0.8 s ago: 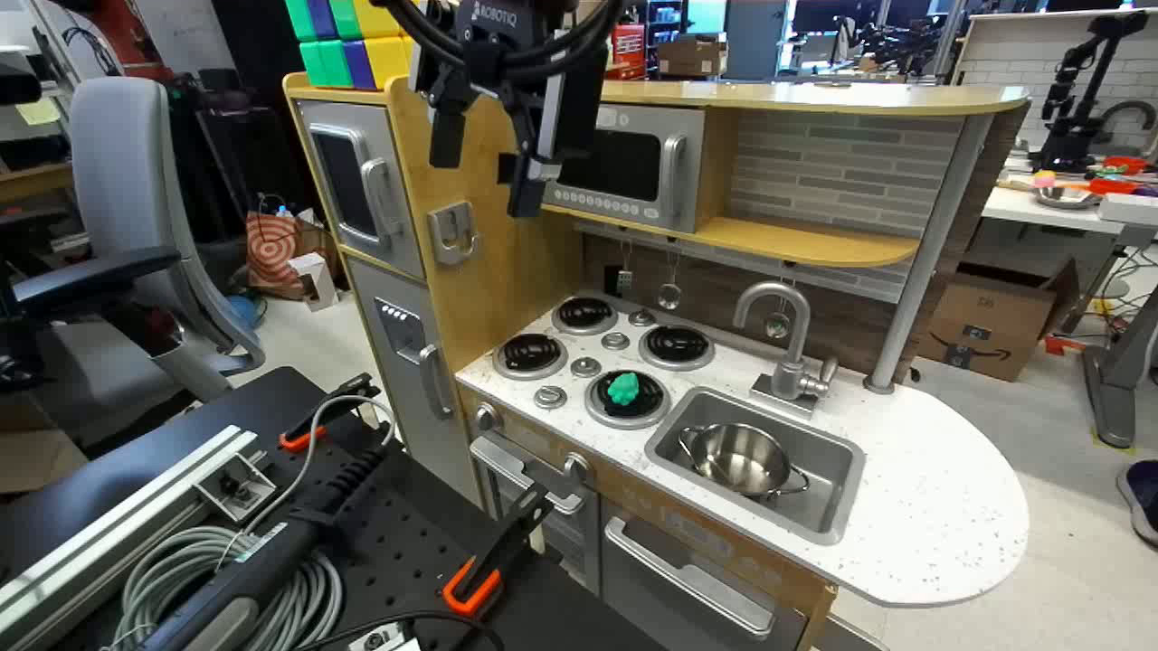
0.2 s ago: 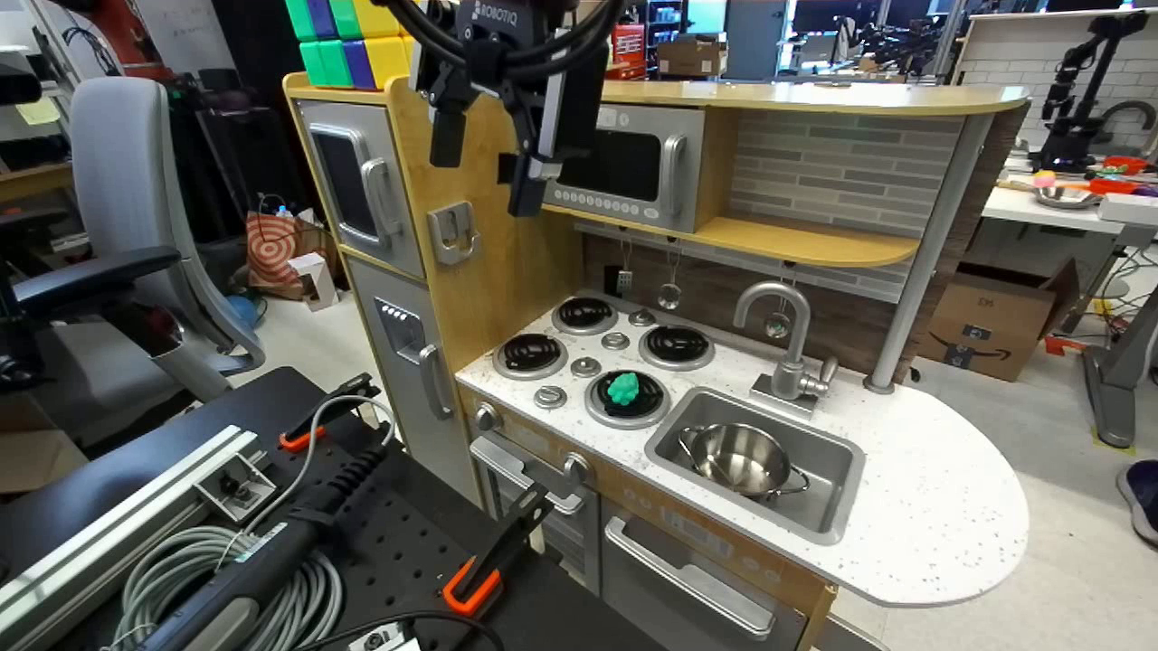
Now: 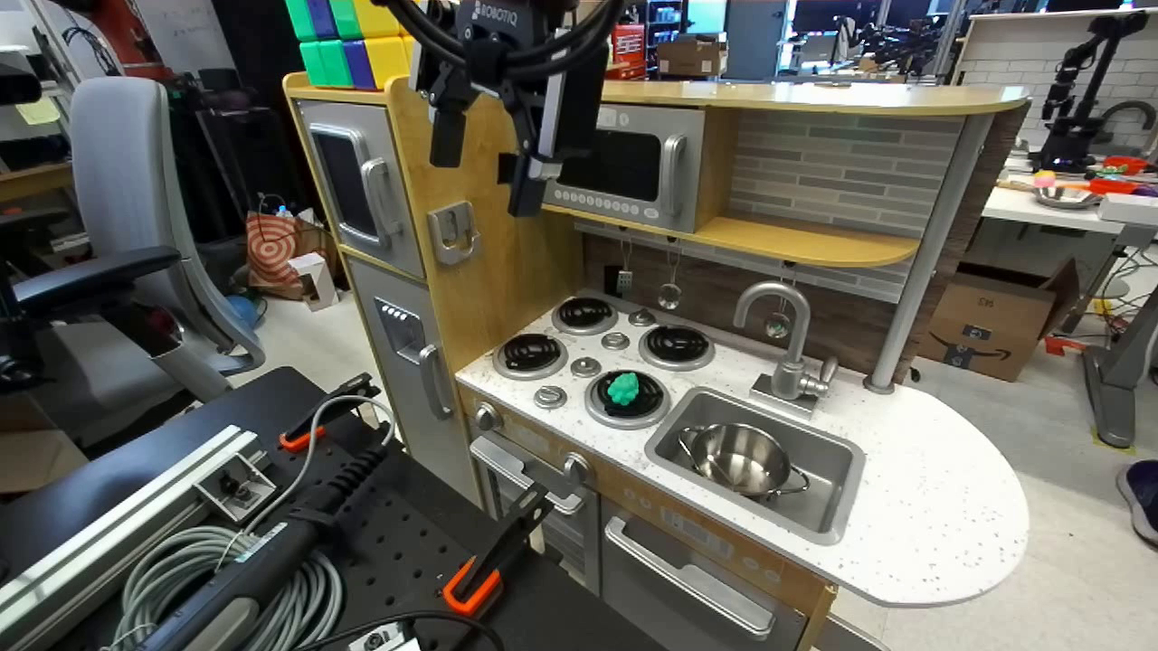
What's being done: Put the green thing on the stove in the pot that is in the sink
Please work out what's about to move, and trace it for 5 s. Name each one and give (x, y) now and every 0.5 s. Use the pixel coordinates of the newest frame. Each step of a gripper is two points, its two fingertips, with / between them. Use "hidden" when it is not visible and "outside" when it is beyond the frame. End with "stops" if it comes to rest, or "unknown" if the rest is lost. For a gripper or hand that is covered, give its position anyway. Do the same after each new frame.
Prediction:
gripper: (524, 215)/(450, 170) (524, 215)/(450, 170) (524, 215)/(450, 170) (595, 232)/(532, 194) (680, 281)/(627, 256) (692, 277)/(640, 254) (662, 290)/(621, 256) (682, 369)/(630, 346) (687, 375)/(633, 362) (661, 369)/(608, 357) (642, 391)/(590, 378)

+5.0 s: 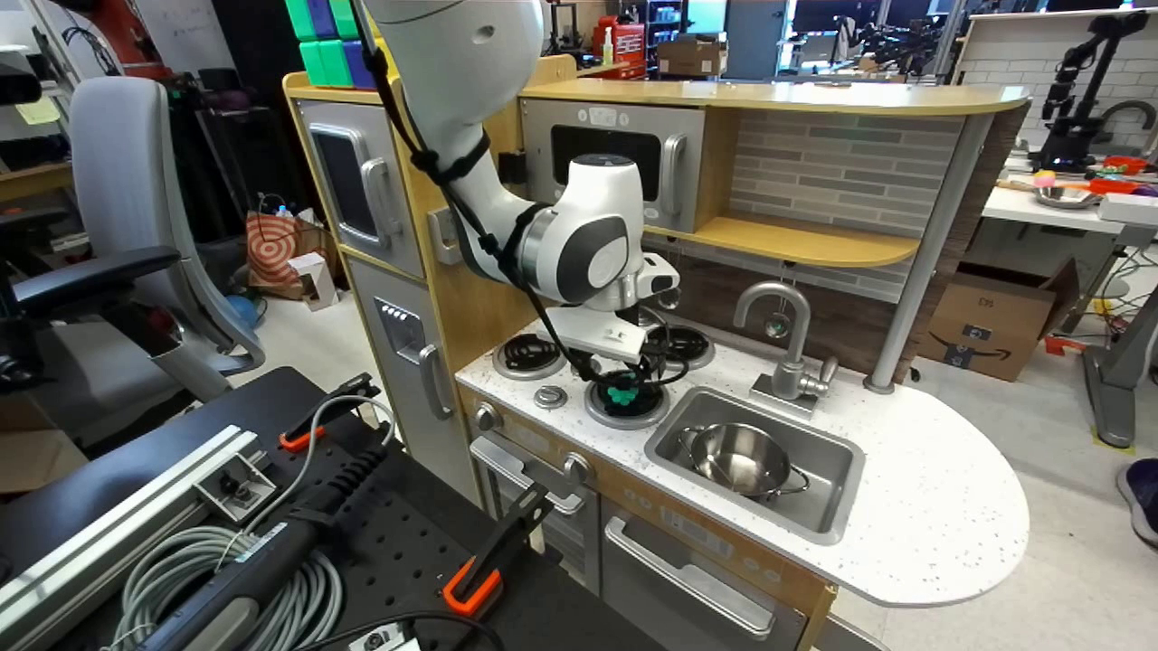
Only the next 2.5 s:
green toy grapes: (622, 387) (616, 382) (645, 395) (676, 409) (707, 423) (733, 467)
gripper: (642, 391)/(590, 378) (633, 396)/(606, 389) (708, 376)/(682, 366) (736, 428)/(713, 411) (719, 451)/(703, 432) (724, 457)/(696, 423)

